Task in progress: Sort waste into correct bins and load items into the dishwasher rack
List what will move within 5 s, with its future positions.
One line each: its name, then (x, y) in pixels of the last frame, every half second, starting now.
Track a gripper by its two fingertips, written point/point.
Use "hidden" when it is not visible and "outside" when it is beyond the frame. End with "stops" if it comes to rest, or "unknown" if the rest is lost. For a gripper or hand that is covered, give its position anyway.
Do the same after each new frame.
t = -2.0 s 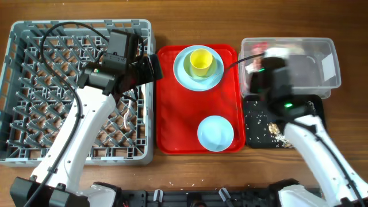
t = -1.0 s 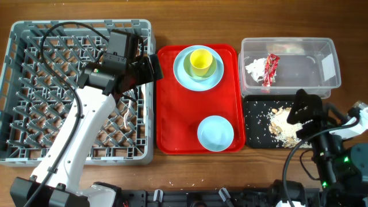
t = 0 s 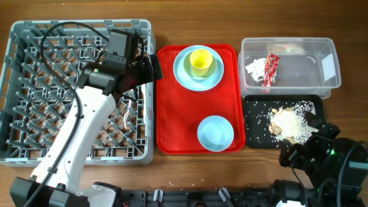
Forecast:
light blue bowl: (216, 133) (216, 133) (212, 131) (199, 123) (189, 117) (189, 118) (189, 118) (188, 118) (186, 113) (169, 38) (137, 37)
robot's left gripper: (129, 74)/(158, 66) (160, 74)/(169, 72) (221, 134)/(223, 135) (181, 112)/(181, 112) (200, 107)/(205, 108) (205, 122)/(214, 125) (203, 123)/(206, 124) (203, 124)/(204, 124) (202, 123)/(202, 123) (189, 30)/(189, 30) (124, 22)/(124, 22)

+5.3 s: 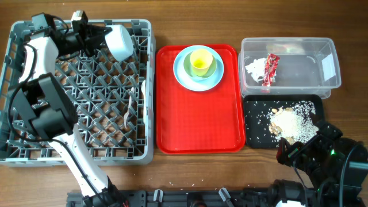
light blue bowl: (120, 43) (114, 53) (111, 59) stops
yellow cup: (201, 62) (201, 62) (201, 62) (201, 62) (201, 62) (201, 62) (201, 62) hidden hidden hidden (133, 73)
robot's left gripper: (112, 30)/(112, 30) (101, 49)/(99, 38) (92, 34)/(93, 34) (105, 53)/(107, 52) (111, 48)/(111, 48) (103, 57)/(103, 57) (154, 45)/(164, 43) (211, 62)/(218, 64) (210, 64)/(210, 64) (197, 59)/(197, 59) (134, 64)/(134, 64)

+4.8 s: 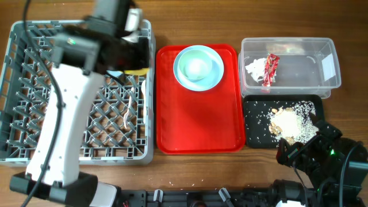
yellow cup: (134, 64) (131, 88) (126, 90) (122, 91) (117, 92) stops
robot's left gripper: (144, 57)/(144, 57) (127, 80)/(127, 80) (124, 81)/(124, 78) (109, 94)/(112, 74) (88, 85)/(102, 66) (123, 72)/(123, 72) (121, 81)/(121, 81) (111, 80)/(111, 80) (165, 67)/(167, 67) (206, 59)/(212, 60) (207, 67)/(208, 67)

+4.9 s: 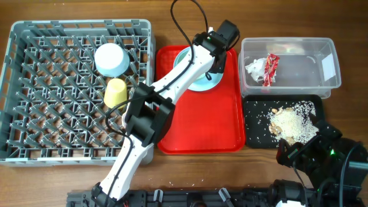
pale green bowl: (195, 65) (166, 68) (143, 76) (132, 103) (118, 127) (111, 131) (105, 136) stops
robot's left gripper: (207, 64)/(211, 65) (196, 66)/(196, 66) (162, 67)/(162, 67) (138, 115)/(138, 115) (118, 116)/(118, 116) (100, 119)/(101, 114) (84, 111)/(88, 94) (123, 123)/(123, 123) (109, 135)/(109, 135) (87, 121)/(87, 121) (106, 96)/(106, 96)

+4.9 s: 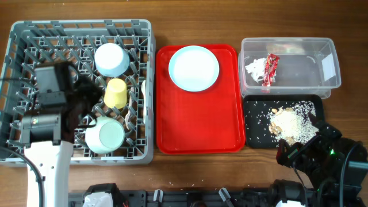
light blue plate: (194, 68) (194, 68) (194, 68) (194, 68) (194, 68) (192, 67) (184, 42) (144, 37) (135, 40) stops
robot's left gripper: (95, 89)/(95, 89) (109, 133)/(109, 133) (93, 108)/(93, 108) (184, 59)/(196, 57) (215, 72)/(225, 75) (216, 73)/(216, 73) (200, 35)/(200, 35) (132, 18)/(132, 18) (130, 24)/(130, 24) (125, 22)/(128, 8) (68, 48)/(86, 21)

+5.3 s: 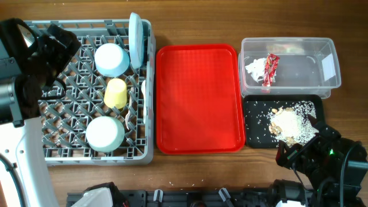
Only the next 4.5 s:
robot's left gripper: (52, 64)/(73, 35) (51, 65)/(72, 36) (51, 65)/(72, 36) (51, 65)/(72, 36) (51, 65)/(72, 36) (51, 65)/(72, 36) (51, 65)/(72, 36) (51, 65)/(72, 36) (51, 65)/(72, 36) (54, 113)/(80, 92)
robot's right gripper: (308, 116)/(283, 140) (308, 116)/(283, 140) (295, 129)/(274, 156) (330, 96)/(335, 94) (284, 99)/(304, 98) (252, 111)/(284, 102) stops

